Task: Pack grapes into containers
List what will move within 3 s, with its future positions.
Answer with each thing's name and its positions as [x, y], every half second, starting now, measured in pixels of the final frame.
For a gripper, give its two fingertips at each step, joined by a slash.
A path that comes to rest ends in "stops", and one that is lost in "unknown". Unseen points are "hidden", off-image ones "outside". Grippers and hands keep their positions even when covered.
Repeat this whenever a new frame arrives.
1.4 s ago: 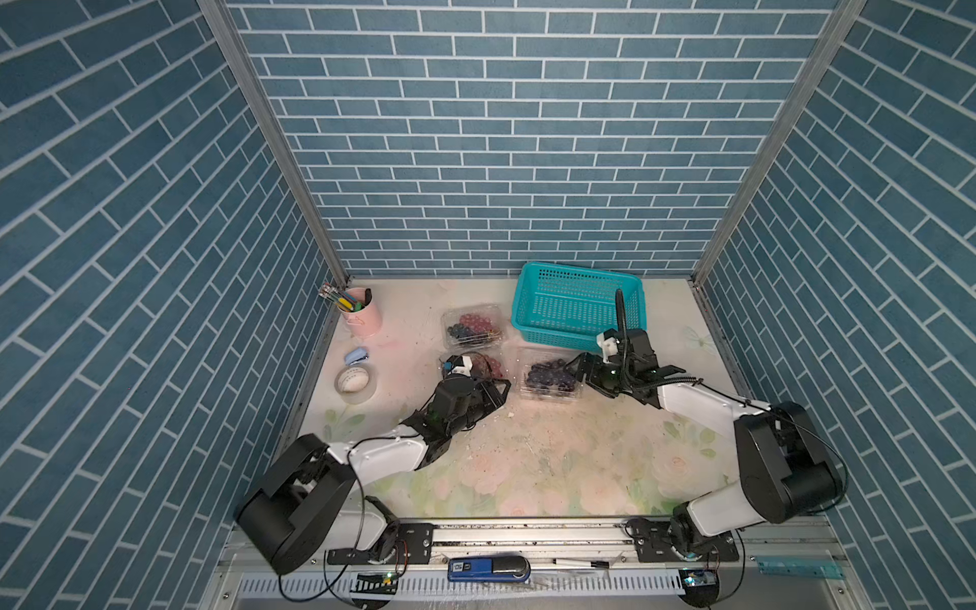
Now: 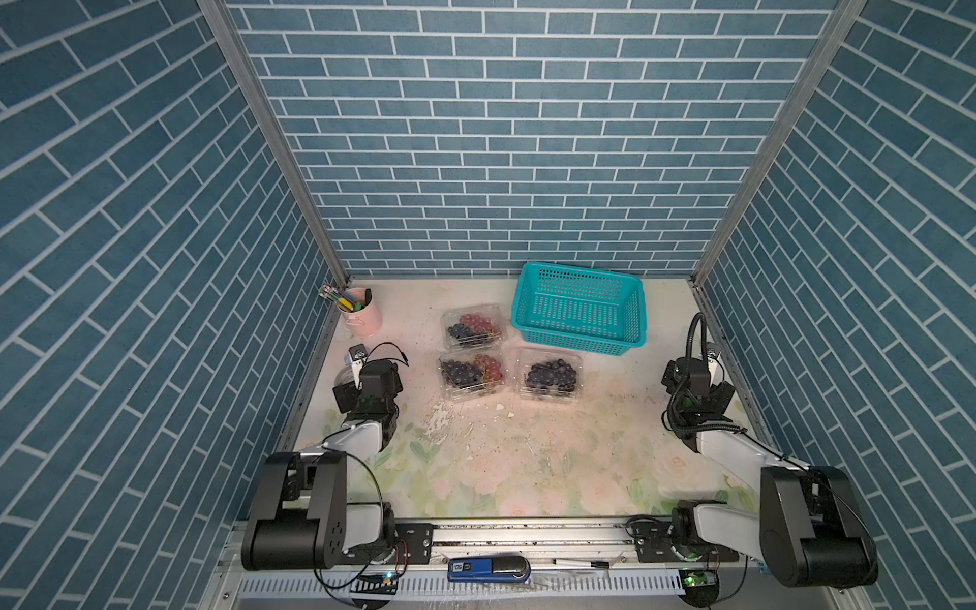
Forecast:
robot's left gripper: [342, 385]/[381, 371] [368, 361]/[407, 356] [383, 356]/[420, 357] stops
robot's right gripper: [683, 366]/[724, 383] [678, 363]/[718, 378] [675, 363]/[715, 378] [672, 362]/[712, 376] [662, 354]/[701, 363] stops

